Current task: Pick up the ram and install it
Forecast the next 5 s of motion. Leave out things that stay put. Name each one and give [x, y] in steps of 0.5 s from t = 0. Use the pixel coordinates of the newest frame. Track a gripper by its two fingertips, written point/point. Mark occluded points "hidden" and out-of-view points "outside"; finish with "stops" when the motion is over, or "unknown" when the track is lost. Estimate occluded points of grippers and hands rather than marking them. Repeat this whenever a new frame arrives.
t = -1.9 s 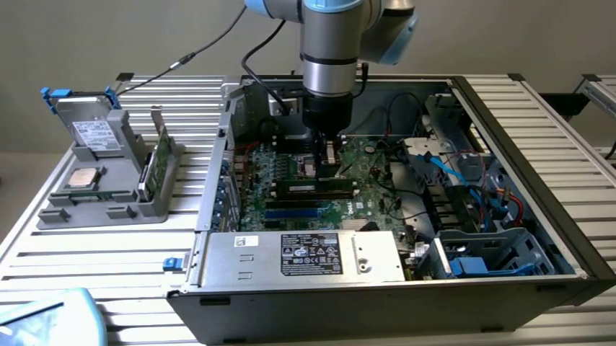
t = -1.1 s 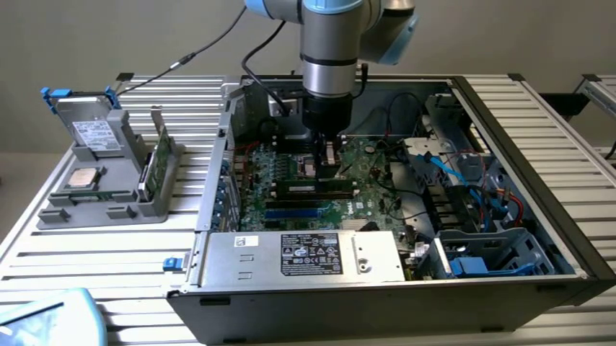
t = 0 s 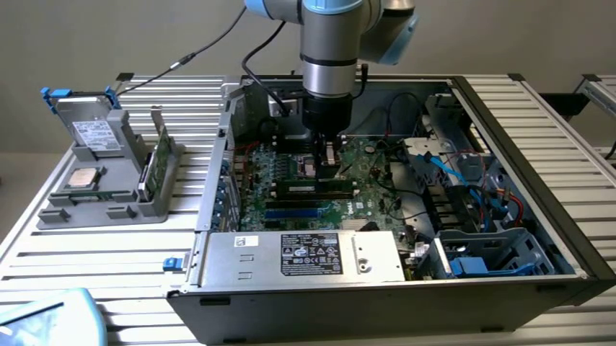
gripper: [321, 187]/[321, 189] [321, 187]/[321, 189] [320, 184]/[322, 192] [319, 180]/[323, 194] [319, 173]/[324, 189] [319, 175]/[322, 185] [318, 179]/[319, 181] stops

